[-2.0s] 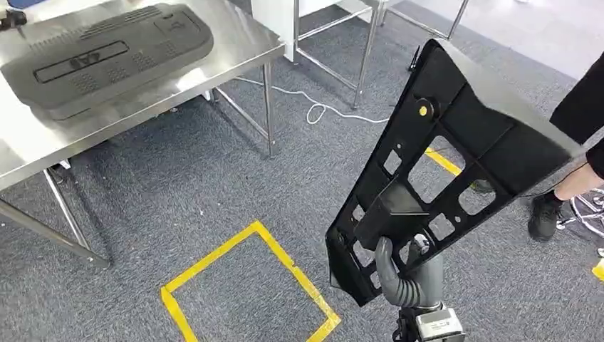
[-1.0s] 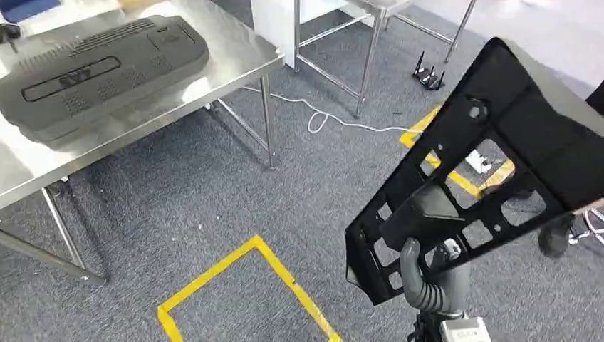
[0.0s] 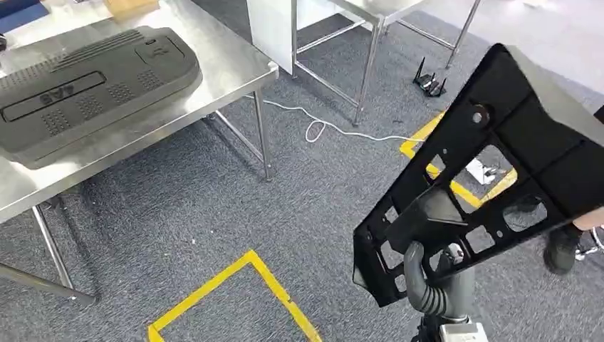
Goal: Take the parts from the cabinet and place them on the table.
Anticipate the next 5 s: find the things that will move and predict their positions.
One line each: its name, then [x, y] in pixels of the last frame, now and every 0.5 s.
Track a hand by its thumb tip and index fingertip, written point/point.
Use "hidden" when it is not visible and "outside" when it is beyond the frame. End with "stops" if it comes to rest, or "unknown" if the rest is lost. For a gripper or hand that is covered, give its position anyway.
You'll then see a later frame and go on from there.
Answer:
black plastic license plate holder: [493, 175] [497, 177] [491, 177] [485, 177] [479, 177] [479, 177] [479, 177] [466, 177] [451, 179] stops
right robot hand: [415, 245]/[443, 242] [420, 247]/[447, 244] [415, 247]/[442, 244] [412, 246]/[439, 243] [410, 246]/[436, 243] [410, 246]/[436, 243] [410, 246]/[436, 243] [404, 247]/[429, 244] [399, 247]/[423, 241] stops

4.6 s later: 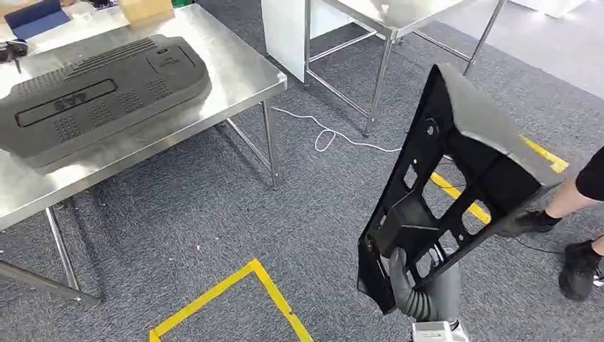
black plastic license plate holder: [449, 183] [447, 182] [448, 181] [447, 181] [452, 180] [452, 180] [455, 180] [458, 179] [463, 179] stops

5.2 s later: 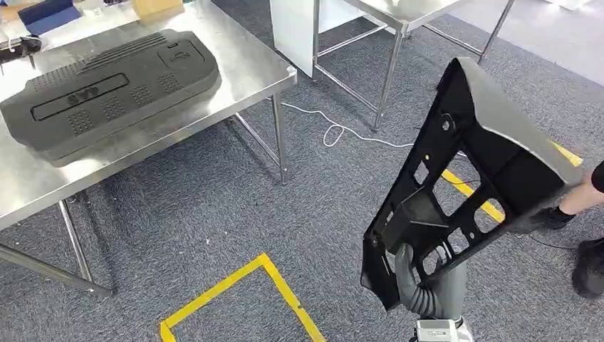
black plastic license plate holder: [463, 179] [455, 179] [454, 179] [454, 179] [453, 179] [452, 179] [461, 179] [473, 180] [502, 184] [512, 181] [516, 177]
right robot hand: [405, 247]/[429, 242] [400, 246]/[425, 241] [400, 246]/[425, 241] [400, 247]/[425, 242] [400, 246]/[425, 241] [399, 246]/[424, 241] [404, 247]/[429, 242] [410, 248]/[435, 244] [428, 254]/[460, 250] [438, 252]/[471, 248] [443, 249]/[475, 244]

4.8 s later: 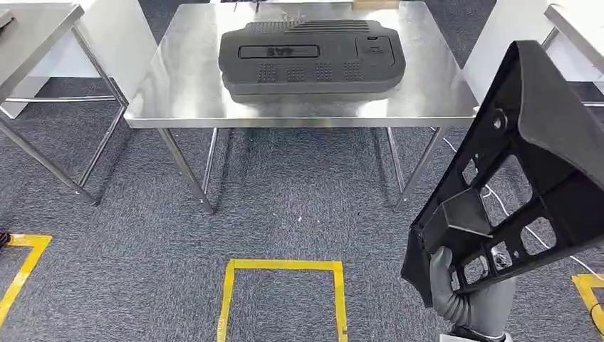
black plastic license plate holder: [515, 178] [516, 177] [515, 176] [514, 174] [511, 173] [505, 174] [504, 174] [502, 174] [499, 174] [490, 174] [480, 173]
right robot hand: [443, 249]/[475, 245] [443, 248]/[475, 243] [442, 247]/[474, 242] [441, 246]/[472, 241] [439, 245]/[470, 240] [436, 245]/[466, 239] [436, 244]/[465, 238] [435, 245]/[464, 238] [434, 245]/[462, 238] [430, 246]/[457, 238] [428, 248]/[455, 239]

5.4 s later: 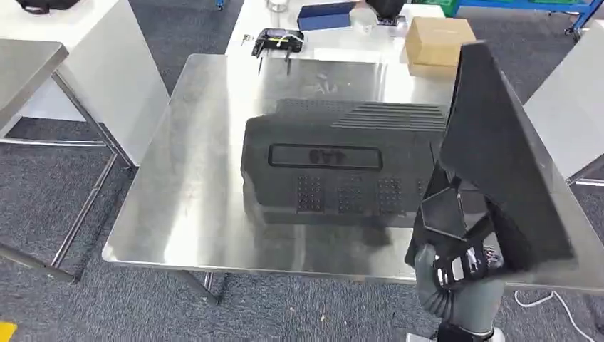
black plastic license plate holder: [481, 174] [366, 194] [377, 141] [408, 142] [465, 162] [465, 166] [464, 167] [464, 167] [464, 167] [461, 170] [446, 174]
right robot hand: [426, 248]/[457, 237] [415, 269]/[425, 238] [390, 181]/[392, 157] [412, 176]/[404, 147] [428, 180]/[435, 143] [409, 184]/[424, 137] [395, 191]/[404, 129] [472, 266]/[447, 166] [555, 319]/[507, 204] [586, 325]/[533, 212] [588, 320]/[539, 212]

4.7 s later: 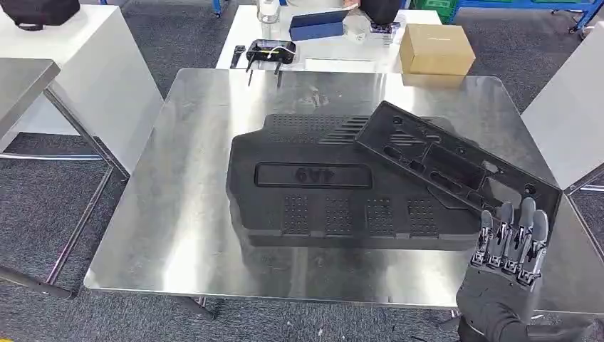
black plastic license plate holder: [459, 172] [437, 175] [444, 170] [447, 159] [449, 145] [444, 127] [439, 105] [431, 85] [427, 68] [418, 53] [412, 35]
right robot hand: [593, 327]/[540, 213] [584, 316]/[538, 212] [582, 314]/[537, 214] [578, 309]/[534, 215] [573, 304]/[530, 215] [568, 301]/[527, 215] [563, 299]/[522, 217] [554, 297]/[518, 220] [526, 293]/[502, 234] outside outside

